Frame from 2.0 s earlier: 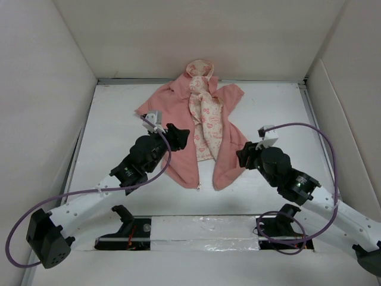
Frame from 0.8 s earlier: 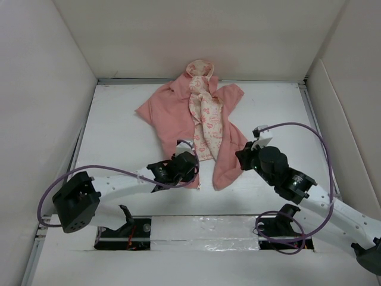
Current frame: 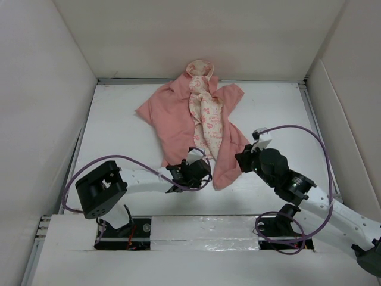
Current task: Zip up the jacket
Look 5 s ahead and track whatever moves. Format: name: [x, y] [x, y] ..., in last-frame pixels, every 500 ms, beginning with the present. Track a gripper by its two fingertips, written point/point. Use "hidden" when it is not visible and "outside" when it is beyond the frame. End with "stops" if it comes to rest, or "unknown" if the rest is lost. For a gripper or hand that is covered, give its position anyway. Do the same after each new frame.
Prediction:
robot's left gripper: [189, 178]/[198, 180] [192, 178]/[197, 179] [193, 177]/[195, 177] [193, 166]/[195, 166] [194, 160]/[195, 160] [192, 161]/[193, 161] [192, 161]/[192, 162] [193, 165]/[195, 165] [195, 169]/[198, 170] [199, 168]/[200, 169] [196, 165]/[197, 165]
robot's right gripper: [236, 154]/[236, 154] [237, 153]/[237, 153] [234, 154]/[238, 153] [216, 161]/[220, 159] [203, 160]/[213, 154] [197, 163]/[204, 158] [196, 162]/[198, 160] [198, 162]/[198, 162] [200, 160]/[200, 160] [199, 161]/[199, 161] [207, 158]/[213, 155]

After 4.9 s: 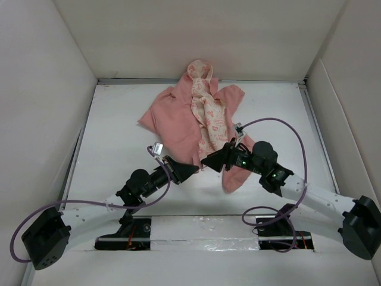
robot's left gripper: [197, 166]/[198, 166] [191, 160]/[192, 160] [189, 160]/[190, 160] [190, 162]/[191, 162] [191, 162]/[192, 163] [192, 162]/[193, 162] [191, 162]/[192, 162] [192, 162]/[193, 162] [196, 154]/[197, 154] [199, 155]/[199, 155] [202, 160]/[202, 160]
robot's right gripper: [201, 160]/[207, 156] [234, 182]/[234, 182] [234, 185]/[241, 189] [233, 184]/[236, 186] [230, 181]/[236, 185] [228, 184]/[231, 186] [227, 187]/[230, 189] [229, 185]/[229, 185] [223, 147]/[223, 147] [221, 134]/[221, 134] [215, 134]/[215, 134]

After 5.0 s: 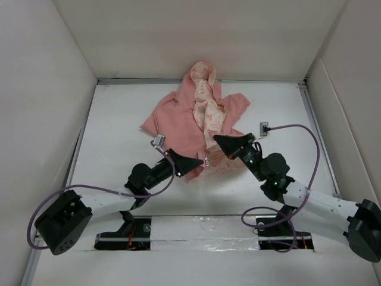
pink hooded jacket: [199, 123] [200, 126] [202, 130] stops
robot's left gripper: [203, 160]/[203, 160] [205, 158]/[205, 158] [202, 152]/[202, 153] [195, 143]/[196, 144] stops
robot's right gripper: [215, 134]/[215, 134] [212, 129]/[212, 129] [211, 122]/[211, 122] [211, 125]/[211, 125] [205, 130]/[205, 130] [207, 129]/[207, 129] [208, 127]/[208, 127] [208, 127]/[208, 127] [207, 127]/[207, 127] stops

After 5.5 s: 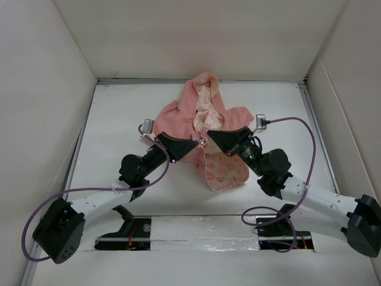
robot's right gripper: [209, 129]/[209, 129] [207, 129]/[207, 129] [208, 128]/[208, 128] [208, 129]/[208, 129] [207, 129]/[207, 129] [206, 130]/[206, 130] [206, 133]/[206, 133] [207, 135]/[207, 135] stops

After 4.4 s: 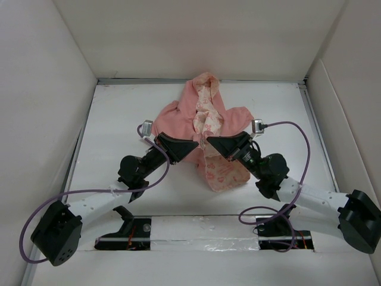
robot's left gripper: [197, 141]/[197, 141] [197, 140]/[198, 140] [197, 139]/[197, 140] [197, 140]/[198, 140] [196, 142]/[197, 143] [195, 140]/[196, 141] [195, 139]/[195, 140] [197, 141]/[198, 141] [196, 139]/[196, 139] [197, 140]/[198, 140] [189, 138]/[190, 142]
robot's right gripper: [207, 137]/[207, 137] [206, 138]/[206, 138] [208, 140]/[208, 140] [207, 143]/[207, 143] [206, 147]/[206, 147] [206, 143]/[206, 143] [202, 148]/[202, 148] [204, 148]/[204, 148] [204, 147]/[204, 147] [205, 146]/[205, 146] [208, 146]/[208, 146]

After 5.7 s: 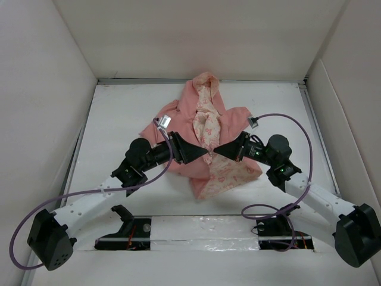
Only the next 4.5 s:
robot's left gripper: [202, 148]/[207, 150] [201, 158]/[204, 157] [198, 156]/[203, 151] [204, 161]/[210, 154] [206, 159]/[211, 154] [209, 155]/[210, 154] [204, 155]/[204, 154] [202, 148]/[203, 147] [202, 148]/[203, 148] [208, 152]/[210, 153]
robot's right gripper: [214, 149]/[214, 149] [216, 150]/[216, 150] [216, 151]/[216, 151] [217, 151]/[217, 151] [217, 151]/[217, 151] [217, 151]/[217, 151] [215, 152]/[215, 152] [211, 154]/[211, 154] [213, 153]/[213, 153] [217, 161]/[217, 161]

